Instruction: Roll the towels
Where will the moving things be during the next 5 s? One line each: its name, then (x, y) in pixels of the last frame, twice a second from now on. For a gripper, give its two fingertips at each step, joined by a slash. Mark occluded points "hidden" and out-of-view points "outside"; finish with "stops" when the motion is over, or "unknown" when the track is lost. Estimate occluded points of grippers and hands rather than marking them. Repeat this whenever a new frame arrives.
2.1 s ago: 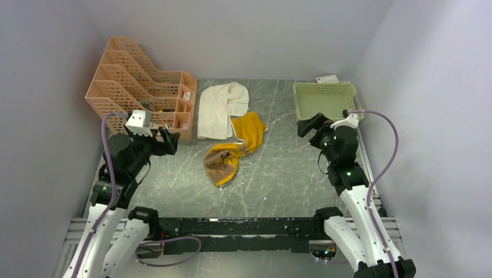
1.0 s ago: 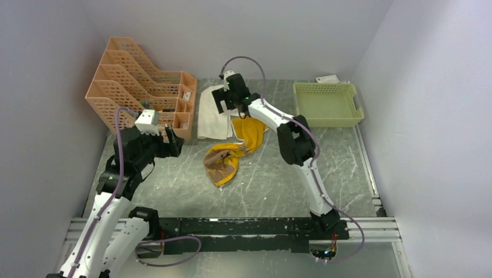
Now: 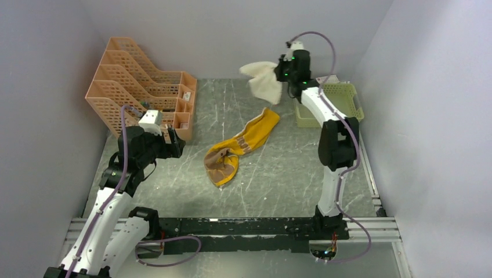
yellow bear towel: (239, 147) (239, 147) (239, 147) (239, 147) (239, 147) (240, 146) (246, 140) (251, 139) stops
white towel: (264, 81) (281, 95) (284, 98) stops
robot's left gripper: (164, 140)/(184, 142) (165, 140)/(185, 142) (166, 141)/(186, 142) (188, 147)/(203, 152) (212, 174)/(228, 177) (218, 171)/(225, 172) (235, 153)/(235, 153) (239, 145)/(239, 145) (237, 147)/(237, 147) (215, 153)/(227, 156) (226, 157)/(238, 163)
robot's right gripper: (273, 71)/(274, 71) (260, 84)/(278, 83) (243, 127)/(261, 122) (244, 143)/(258, 138) (247, 139)/(248, 138) (245, 130)/(258, 125) (244, 160)/(257, 154) (240, 160)/(248, 150) (245, 150)/(246, 149) (251, 132)/(251, 132) (252, 136)/(252, 135)

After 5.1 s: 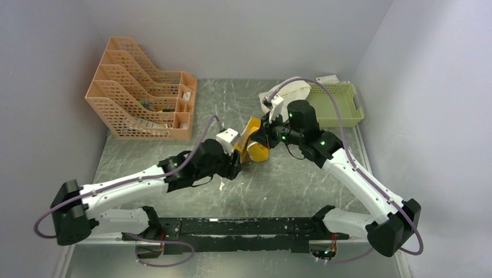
yellow bear towel: (253, 141) (255, 141) (255, 140) (251, 133) (248, 127) (237, 135) (225, 147) (214, 154) (208, 159) stops
robot's left gripper: (232, 160)/(243, 167) (234, 154)/(245, 161) (235, 150)/(242, 154) (238, 151)/(238, 151) (211, 121)/(211, 121) (228, 63)/(228, 63) (197, 105)/(197, 105) (178, 126)/(178, 126) (175, 131)/(175, 131) stops
robot's right gripper: (251, 137)/(252, 136) (251, 140)/(252, 140) (251, 142)/(251, 141) (253, 141)/(254, 140) (258, 121)/(260, 121) (265, 75)/(268, 73) (233, 136)/(243, 117) (234, 117)/(254, 101) (241, 138)/(252, 136) (236, 144)/(246, 141) (233, 139)/(238, 137)

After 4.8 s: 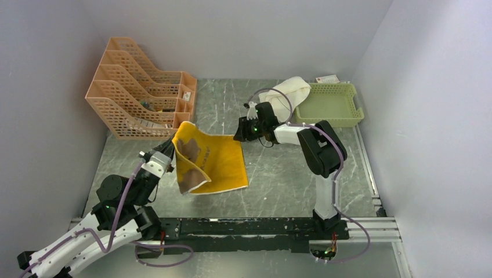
yellow bear towel: (209, 160) (208, 163) (217, 148) (227, 145) (240, 151) (253, 159) (259, 162) stops
robot's left gripper: (178, 133)/(178, 133) (178, 133)/(178, 133) (179, 131)/(179, 131) (181, 125)/(181, 125) (164, 129)/(164, 129) (207, 137)/(216, 150) (188, 122)/(205, 126) (198, 149)/(211, 138) (199, 176)/(197, 156) (204, 170)/(199, 150) (203, 165)/(200, 148)
robot's right gripper: (234, 139)/(239, 137) (230, 141)/(230, 141) (245, 125)/(246, 125) (268, 104)/(269, 103) (309, 104)/(310, 104) (294, 140)/(295, 140) (302, 134)/(303, 134) (301, 131)/(302, 131) stops

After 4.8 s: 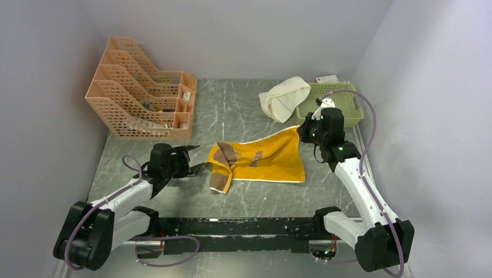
yellow bear towel: (259, 160) (260, 160) (260, 159) (260, 159) (253, 134) (246, 122) (241, 144) (239, 167) (243, 161) (245, 157) (246, 158)
robot's left gripper: (203, 163)/(199, 146) (204, 165)/(203, 149) (206, 172)/(207, 157) (208, 160)/(208, 160) (201, 116)/(201, 116) (170, 92)/(170, 92) (160, 107)/(160, 107) (181, 144)/(181, 144) (187, 137)/(187, 137) (196, 123)/(206, 124) (203, 110)/(222, 116)
robot's right gripper: (298, 129)/(299, 129) (299, 129)/(300, 129) (300, 128)/(301, 128) (300, 128)/(301, 128) (298, 123)/(299, 123) (325, 95)/(326, 95) (322, 118)/(323, 118) (303, 142)/(304, 143) (304, 136)/(305, 136) (299, 126)/(309, 131) (280, 123)/(294, 126)

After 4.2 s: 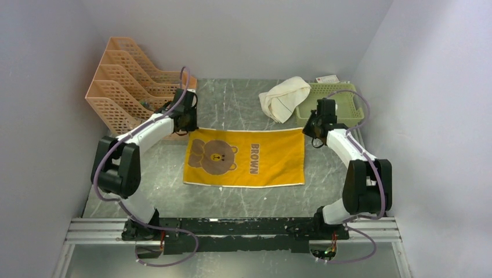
yellow bear towel: (244, 157) (245, 158) (246, 158) (247, 158) (248, 158) (249, 158) (250, 158) (251, 158) stops
orange file organizer: (141, 94) (139, 93) (138, 92) (137, 92) (135, 91) (134, 91) (132, 90) (131, 89) (130, 89) stops
robot's left gripper: (193, 128)/(194, 128) (194, 115)/(212, 117) (208, 141)/(226, 147) (206, 149)/(224, 151) (204, 152)/(223, 154) (186, 121)/(204, 124) (188, 120)/(204, 124) (198, 120)/(215, 124) (201, 131)/(217, 132) (196, 115)/(211, 112) (183, 119)/(197, 116)
robot's right gripper: (304, 130)/(306, 131) (302, 117)/(314, 122) (270, 147)/(280, 149) (280, 152)/(288, 156) (281, 150)/(291, 154) (296, 125)/(306, 129) (298, 140)/(305, 143) (290, 145)/(296, 149) (295, 145)/(301, 150) (300, 134)/(307, 139) (300, 137)/(308, 142)

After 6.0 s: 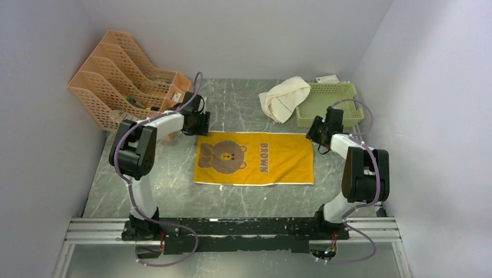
yellow bear towel: (254, 158) (254, 158) (254, 158) (254, 158) (253, 156) (251, 153) (250, 156) (249, 144) (248, 139) (248, 146) (248, 149)
robot's left gripper: (197, 133)/(208, 134) (196, 135)/(204, 135) (199, 133)/(204, 133) (202, 133)/(202, 133) (199, 126)/(199, 126) (189, 126)/(189, 126) (185, 131)/(185, 131) (187, 112)/(187, 112) (187, 110)/(187, 110) (184, 127)/(184, 127) (187, 140)/(187, 140)
robot's right gripper: (308, 135)/(316, 139) (308, 136)/(315, 140) (304, 135)/(309, 137) (306, 134)/(307, 135) (307, 132)/(307, 132) (312, 134)/(312, 134) (312, 143)/(313, 143) (315, 121)/(315, 121) (312, 124)/(313, 124) (314, 135)/(315, 136) (314, 137)/(315, 137)

